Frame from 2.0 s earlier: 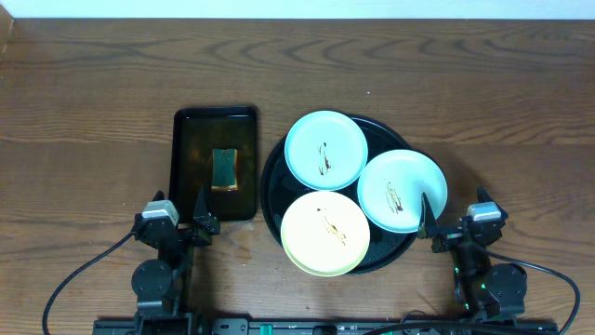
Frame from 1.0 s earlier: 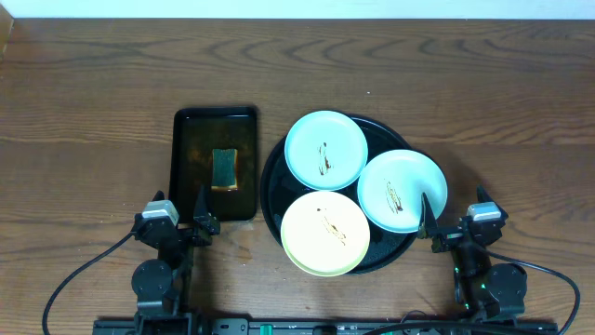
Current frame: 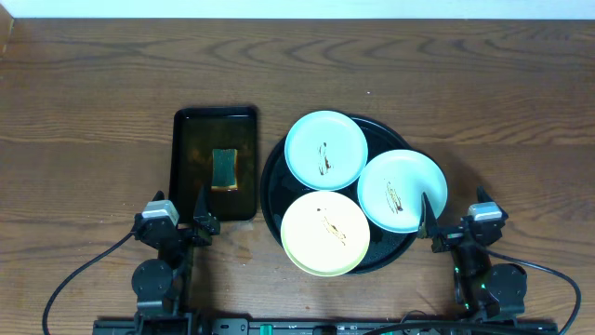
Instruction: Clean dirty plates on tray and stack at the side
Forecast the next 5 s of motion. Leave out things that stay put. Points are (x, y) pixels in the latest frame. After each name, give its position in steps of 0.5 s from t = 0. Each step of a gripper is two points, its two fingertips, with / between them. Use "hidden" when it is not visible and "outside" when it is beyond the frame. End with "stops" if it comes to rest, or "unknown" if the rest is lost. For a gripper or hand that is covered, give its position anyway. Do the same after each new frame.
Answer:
robot's left gripper: (163, 193)/(203, 189) (162, 188)/(203, 181) (169, 181)/(210, 174) (174, 135)/(211, 129) (203, 158)/(236, 156) (215, 168)/(235, 167) (224, 168)/(226, 167) (219, 159)/(220, 159) stops
robot's right gripper: (425, 194)/(476, 188) (431, 185)/(480, 186) (420, 161)/(468, 164) (419, 161)/(467, 163) (419, 161)/(467, 163) (419, 162)/(467, 163) (421, 166)/(469, 169) (448, 172)/(477, 178) (428, 183)/(447, 186) (435, 186)/(437, 186) (437, 189)/(437, 189)

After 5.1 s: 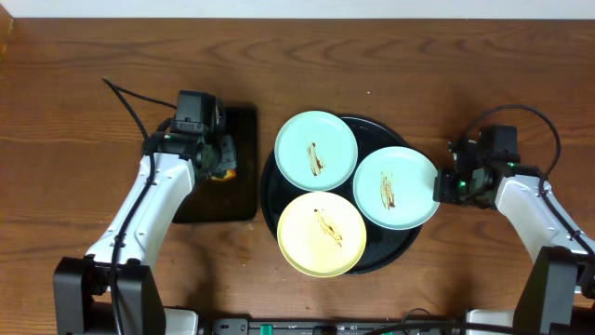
green and orange sponge: (221, 161) (197, 108) (215, 144) (245, 162) (311, 163) (392, 182) (379, 180) (355, 173) (338, 166) (376, 175) (377, 189)
robot's left gripper: (218, 155)/(219, 155) (198, 110)/(199, 109) (219, 151)/(221, 151) (234, 149)/(236, 148) (320, 142)/(322, 142) (401, 187)/(402, 187) (385, 183)/(387, 183) (374, 165)/(376, 166) (326, 146)/(328, 147) (378, 171)/(380, 172) (371, 183)/(372, 184)

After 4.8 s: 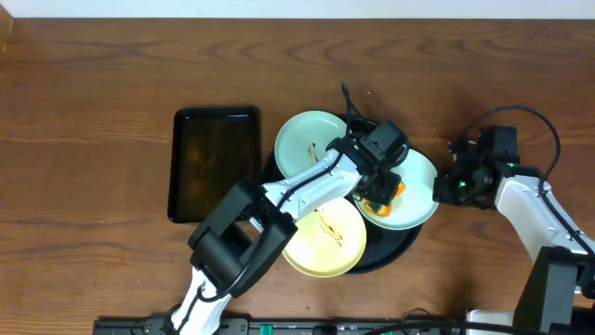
green and orange sponge: (383, 197) (369, 178) (343, 166) (257, 142) (216, 136) stops
light blue plate: (395, 188) (394, 187) (395, 188) (393, 187) (411, 174) (409, 162) (400, 152) (398, 148) (432, 136) (485, 151) (482, 166)
robot's left gripper: (386, 193)/(387, 194) (364, 170)/(365, 171) (339, 154)/(341, 155) (249, 131)/(251, 131) (209, 128)/(211, 128) stops
robot's right gripper: (437, 190)/(437, 190) (436, 190)/(436, 190) (434, 192)/(440, 193) (433, 190)/(433, 190) (454, 176)/(454, 176) (452, 152)/(452, 152) (436, 141)/(436, 141) (433, 137)/(433, 137) (464, 135)/(464, 135) (541, 168)/(541, 168) (517, 172)/(528, 181)

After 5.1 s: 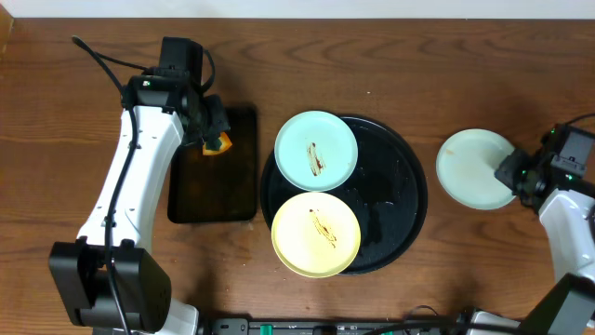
green and orange sponge: (216, 136) (242, 147) (274, 179) (295, 199) (313, 205) (342, 212) (359, 220) (356, 224) (340, 208) (305, 211) (267, 184)
yellow plate: (316, 234) (316, 234) (316, 234) (319, 234) (326, 234) (333, 226) (334, 226) (334, 226) (334, 226) (334, 226) (339, 226)
robot's left gripper: (209, 128)/(211, 128) (232, 139)/(234, 139) (277, 180)/(278, 180) (299, 194)/(301, 194) (315, 198)/(317, 199) (342, 210)/(344, 210) (358, 221)/(360, 220) (357, 227)/(358, 227) (339, 210)/(340, 209) (300, 207)/(302, 207) (257, 176)/(259, 176)
robot's right gripper: (504, 165)/(517, 176) (393, 193)/(409, 197) (353, 229)/(369, 228) (356, 239)/(359, 239) (366, 230)/(366, 230) (375, 224)/(375, 224) (375, 224)/(375, 224) (375, 224)/(375, 224) (376, 225)/(376, 225) stops

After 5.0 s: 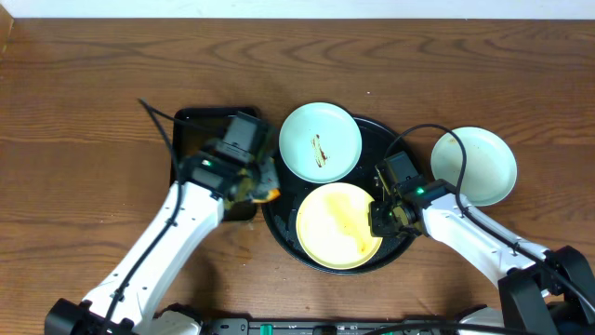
green and orange sponge: (267, 184) (224, 173) (221, 171) (221, 171) (221, 171) (221, 171) (221, 171) (221, 171) (221, 171) (221, 171) (228, 170)
light blue plate: (321, 142) (321, 142) (321, 142) (321, 142) (321, 142) (321, 142) (321, 142) (321, 142) (321, 142) (321, 142) (322, 158)
yellow plate: (339, 226) (340, 227) (363, 190) (377, 167) (411, 154) (446, 142) (463, 145) (469, 158) (472, 163) stops
robot's left gripper: (257, 176)/(259, 176) (216, 166)/(217, 165) stops
robot's right gripper: (379, 225)/(380, 226) (382, 222)/(382, 222) (411, 175)/(411, 175) (396, 150)/(396, 150) (412, 139)/(412, 139) (472, 133)/(472, 133) (533, 158)/(533, 158) (498, 152)/(511, 159) (390, 139)/(408, 138) (352, 152)/(365, 151) (355, 165)/(355, 165)

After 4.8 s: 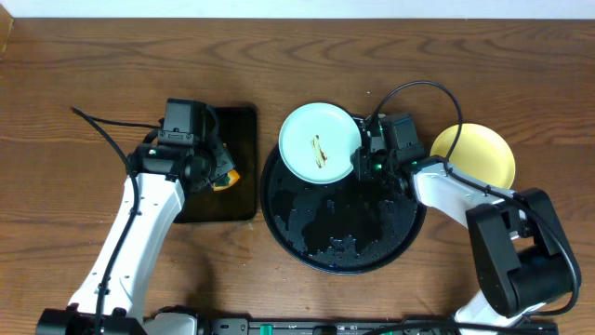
green and orange sponge: (221, 171) (237, 167) (300, 180) (351, 193) (355, 202) (351, 204) (314, 185) (279, 167) (248, 161) (218, 169) (212, 168)
light blue plate: (321, 142) (323, 181) (329, 187) (335, 191) stops
robot's left gripper: (216, 164)/(217, 164) (233, 164)/(235, 164) (316, 171)/(318, 171) (353, 195)/(354, 195) (358, 201)/(360, 201) (346, 201)/(347, 201) (305, 176)/(307, 176) (281, 156)/(282, 156) (222, 142)/(224, 142) (213, 172)/(214, 171) (208, 164)/(209, 164)
robot's right gripper: (354, 159)/(356, 159) (362, 174)/(362, 174) (374, 187)/(374, 187) stops

